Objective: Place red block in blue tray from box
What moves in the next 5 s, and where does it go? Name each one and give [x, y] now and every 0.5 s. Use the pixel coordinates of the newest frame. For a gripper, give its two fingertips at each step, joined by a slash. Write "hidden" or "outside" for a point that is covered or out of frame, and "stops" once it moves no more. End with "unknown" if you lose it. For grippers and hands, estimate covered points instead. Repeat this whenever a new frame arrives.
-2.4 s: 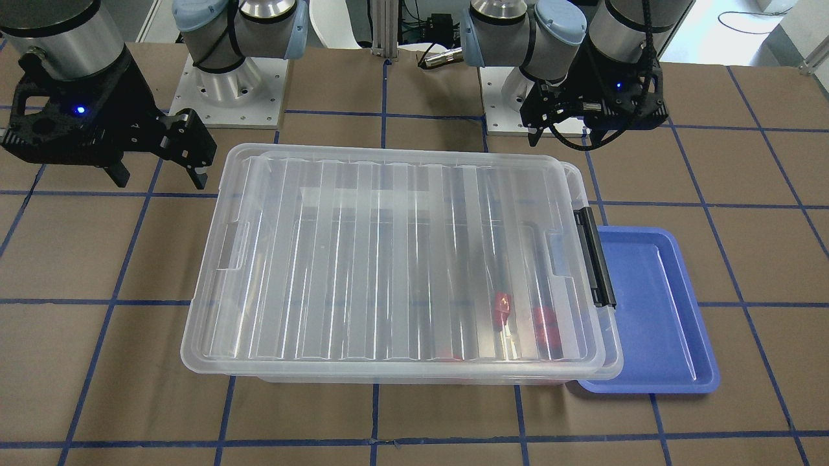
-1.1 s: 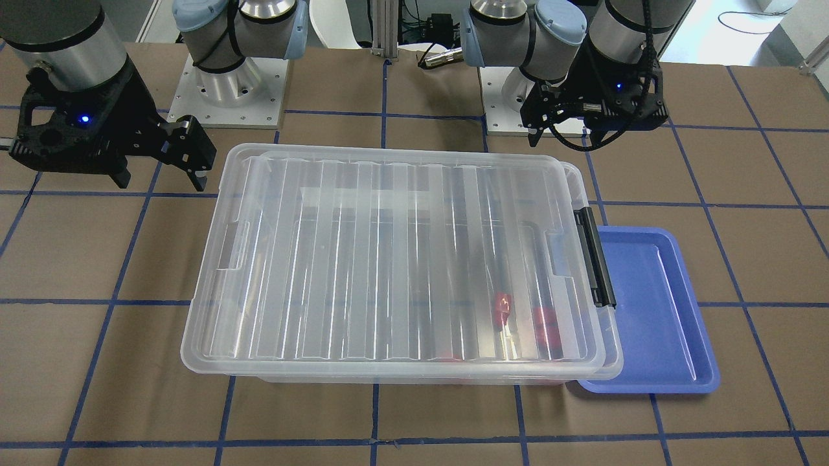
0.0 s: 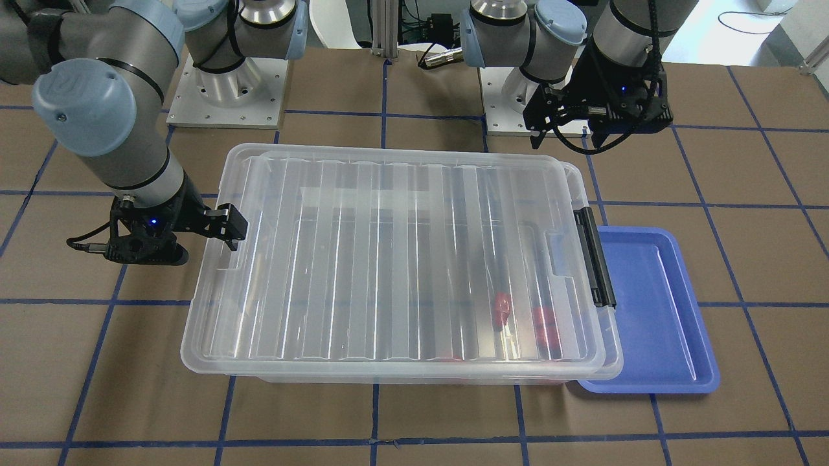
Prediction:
clear plastic lid: [395, 255] [390, 255] [374, 255] [336, 253] [299, 252] [273, 251] [252, 249] [244, 248] [240, 248] stops
robot's left gripper: [592, 144]/[536, 145] [596, 141]/[540, 142] [598, 129]/[542, 131] [592, 127]/[537, 129] [593, 136]/[538, 137] [591, 159]/[540, 160] [578, 185]/[540, 185] [554, 223]/[518, 221] [533, 253]/[499, 249] [523, 279]/[491, 275] [518, 296]/[487, 292]
robot's right gripper: [233, 245]/[176, 243] [223, 247]/[167, 246] [207, 248]/[150, 249] [170, 248]/[111, 251] [122, 244]/[61, 248] [89, 239]/[27, 243] [74, 237]/[12, 239] [59, 233]/outside [48, 230]/outside [22, 183]/outside [83, 156]/[8, 150]

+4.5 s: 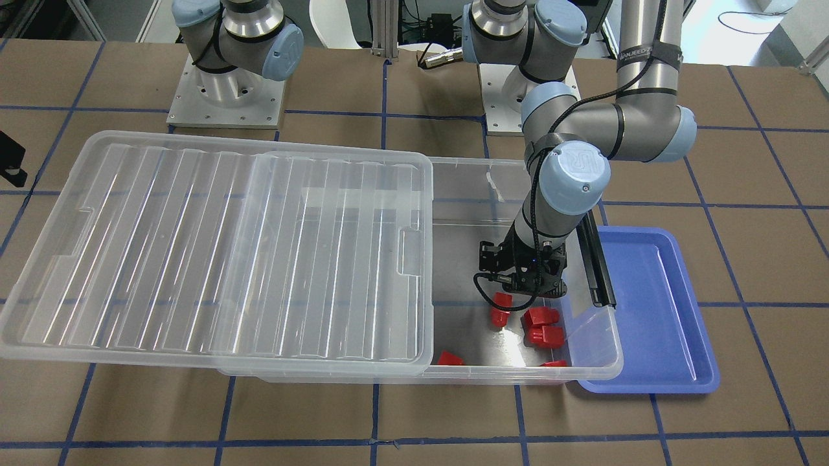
red block: [501, 308] [501, 308] [501, 308] [513, 296] [539, 272] [579, 253] [668, 257] [667, 275] [647, 297] [633, 312] [632, 312]
robot's left gripper: [523, 279]/[491, 275] [518, 296]/[487, 292] [514, 300]/[486, 296] [511, 303]/[495, 301] [529, 285]/[510, 283] [593, 235]/[572, 235] [682, 241]/[662, 242] [677, 272]/[659, 273] [650, 291]/[634, 291] [634, 301]/[619, 301] [634, 302]/[618, 302]
robot's right gripper: [22, 184]/outside [81, 156]/[6, 150] [191, 191]/[120, 182] [202, 199]/[132, 189] [203, 198]/[132, 189] [203, 198]/[132, 189] [202, 197]/[132, 189] [166, 195]/[92, 186] [23, 170]/outside outside [34, 195]/outside

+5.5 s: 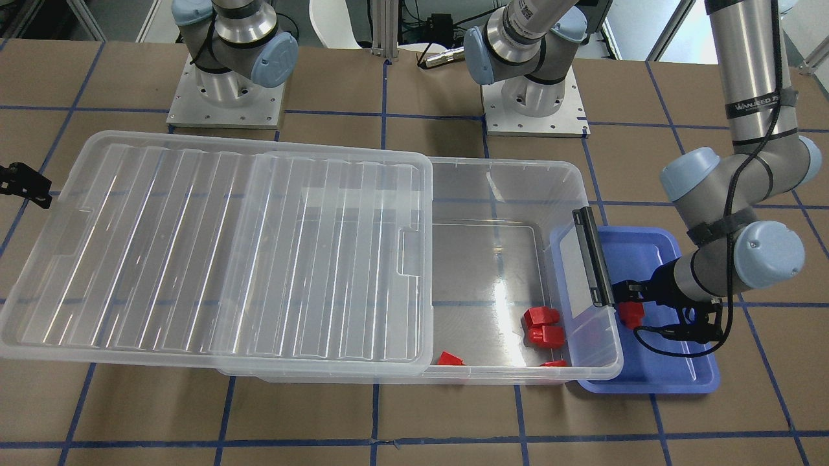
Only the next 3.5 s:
clear plastic lid: [236, 247] [270, 250] [304, 252] [340, 254] [376, 255] [394, 255] stops
robot's left gripper: [651, 300]/[611, 299] [688, 285]/[639, 285] [709, 226]/[654, 231] [617, 172]/[557, 176] [578, 156]/[520, 155] stops
robot's right gripper: [46, 203]/outside [73, 209]/[17, 201] [113, 217]/[57, 209] [156, 225]/[101, 215] [198, 228]/[143, 217] [208, 229]/[153, 220] [195, 210]/[133, 205] [217, 149]/[151, 143]

